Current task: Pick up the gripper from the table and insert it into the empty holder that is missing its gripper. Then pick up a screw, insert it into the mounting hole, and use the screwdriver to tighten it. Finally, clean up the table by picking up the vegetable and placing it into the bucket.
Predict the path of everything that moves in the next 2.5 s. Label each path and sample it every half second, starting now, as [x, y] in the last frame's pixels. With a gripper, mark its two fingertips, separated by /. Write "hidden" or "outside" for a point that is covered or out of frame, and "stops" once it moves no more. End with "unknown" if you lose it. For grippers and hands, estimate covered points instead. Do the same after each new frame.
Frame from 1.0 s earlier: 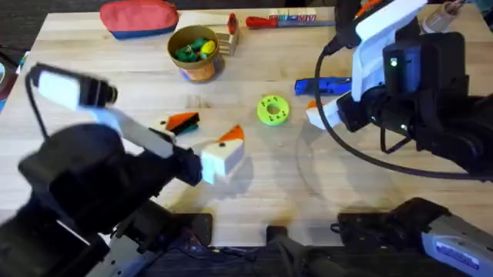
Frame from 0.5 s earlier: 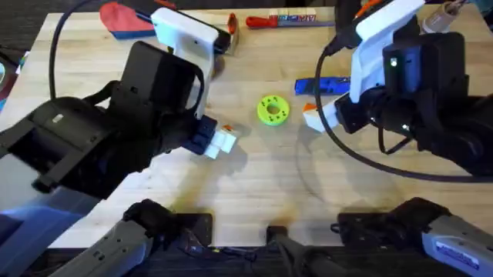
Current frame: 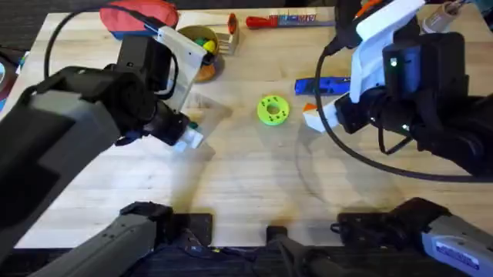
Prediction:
green toy vegetable: [180, 129] [180, 129] [180, 128] [175, 99] [174, 64] [187, 47]
left gripper: [169, 117]/[193, 138] [171, 120]/[193, 140] [174, 122]/[187, 136] [170, 94]/[179, 107] [169, 59]/[182, 70] [180, 43]/[200, 48]

